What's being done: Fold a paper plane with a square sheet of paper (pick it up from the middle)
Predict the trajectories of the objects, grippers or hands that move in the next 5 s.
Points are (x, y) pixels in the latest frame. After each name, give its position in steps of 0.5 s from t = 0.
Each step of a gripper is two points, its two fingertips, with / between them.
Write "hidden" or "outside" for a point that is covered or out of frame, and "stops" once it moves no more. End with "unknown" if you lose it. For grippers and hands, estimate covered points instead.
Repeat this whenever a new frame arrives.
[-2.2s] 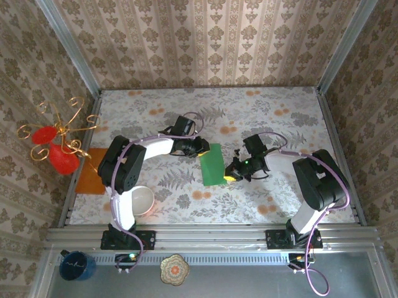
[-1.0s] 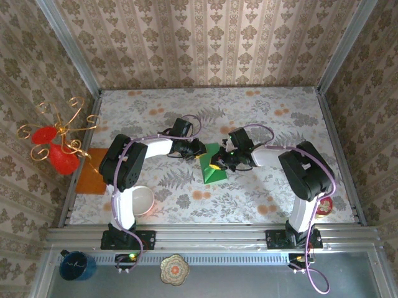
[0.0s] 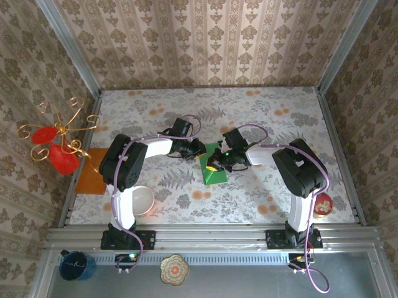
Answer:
robot's left gripper: (203, 154)/(206, 153) (203, 154)/(206, 153) (203, 154)/(206, 153) (203, 154)/(206, 153) (203, 154)/(206, 153) (196, 151)/(200, 148) (193, 157)/(196, 155) (203, 165)/(203, 165) stops

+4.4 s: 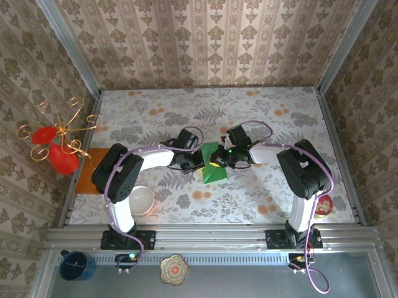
robot's left gripper: (203, 167)/(203, 167) (203, 167)/(203, 167) (202, 167)/(203, 167) (203, 166)/(203, 166) (203, 166)/(203, 166) (208, 173)/(209, 173) (211, 174)/(211, 174) (209, 177)/(209, 177) (207, 178)/(208, 178) (202, 183)/(202, 183) (201, 178)/(201, 178)
robot's right gripper: (210, 161)/(211, 162) (213, 165)/(214, 165) (228, 156)/(228, 156) (214, 165)/(215, 165) stops

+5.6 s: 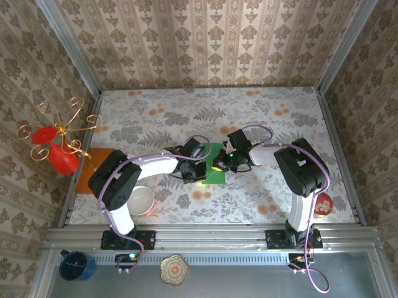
green folded paper sheet: (213, 163) (213, 163) (213, 163) (213, 163) (213, 162) (213, 162) (213, 161) (213, 161) (213, 161) (213, 161) (212, 152)
robot's left gripper: (203, 179)/(203, 178) (203, 179)/(204, 179) (203, 179)/(203, 179) (203, 178)/(203, 178) (205, 170)/(206, 170) (204, 164)/(204, 163) (202, 165)/(203, 164) stops
robot's right gripper: (214, 166)/(214, 166) (211, 169)/(211, 169) (210, 173)/(211, 173) (221, 162)/(221, 162) (230, 155)/(231, 156) (220, 164)/(224, 166) (218, 167)/(221, 170) (217, 166)/(219, 168) (215, 166)/(218, 167) (213, 164)/(215, 166) (212, 165)/(213, 166)

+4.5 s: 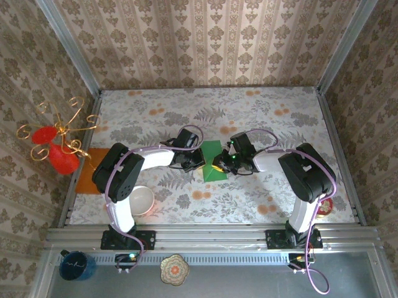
green folded paper sheet: (213, 161) (212, 152) (211, 144) (209, 137) (208, 133) (209, 130) (203, 133) (179, 136) (185, 142) (190, 147) (195, 152)
robot's left gripper: (203, 164)/(203, 164) (200, 166)/(203, 164) (184, 159)/(196, 150) (198, 149)/(206, 139) (204, 144)/(207, 139) (205, 144)/(207, 141) (203, 145)/(203, 144) (179, 148)/(180, 148) (180, 152)/(180, 152) (197, 161)/(203, 163) (179, 154)/(193, 150)
robot's right gripper: (213, 164)/(215, 166) (212, 165)/(213, 166) (214, 149)/(214, 149) (208, 136)/(209, 136) (209, 134)/(209, 134) (210, 134)/(211, 134) (222, 134)/(226, 139) (241, 139)/(248, 144) (246, 136)/(257, 143) (252, 139)/(263, 146) (225, 145)/(236, 150)

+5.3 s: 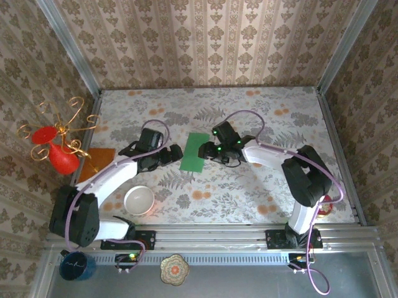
green folded paper sheet: (195, 152) (195, 152) (195, 154) (208, 156) stops
robot's left gripper: (160, 162)/(179, 154) (158, 160)/(176, 152) (163, 163)/(181, 155) (175, 167)/(191, 161) (193, 170)/(202, 167) (196, 171)/(203, 168) (198, 172)/(205, 169) (199, 172)/(205, 169) (203, 170)/(211, 166) (203, 162)/(210, 158) (205, 161)/(210, 158)
robot's right gripper: (201, 154)/(211, 156) (192, 158)/(201, 160) (195, 163)/(203, 164) (210, 167)/(217, 168) (215, 159)/(220, 161) stops

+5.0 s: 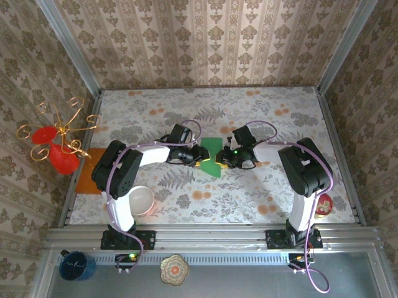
green folded paper sheet: (210, 156) (211, 156) (206, 153) (203, 153) (203, 153) (203, 153) (202, 154) (200, 155) (202, 161) (205, 165) (206, 166)
robot's left gripper: (205, 161)/(210, 158) (205, 160)/(205, 160) (199, 157)/(199, 157) (197, 157)/(197, 157) (197, 157)/(198, 157) (197, 158)/(198, 157) (197, 158)/(198, 157) (192, 159)/(195, 156) (189, 156)/(194, 151) (204, 159)/(208, 156) (204, 159)/(207, 158)
robot's right gripper: (217, 161)/(221, 163) (217, 159)/(223, 162) (211, 154)/(223, 150) (202, 175)/(211, 163) (200, 174)/(206, 163) (200, 171)/(204, 163) (201, 168)/(203, 163) (202, 165)/(202, 165) (208, 174)/(208, 174) (210, 179)/(211, 179) (212, 177)/(213, 177)

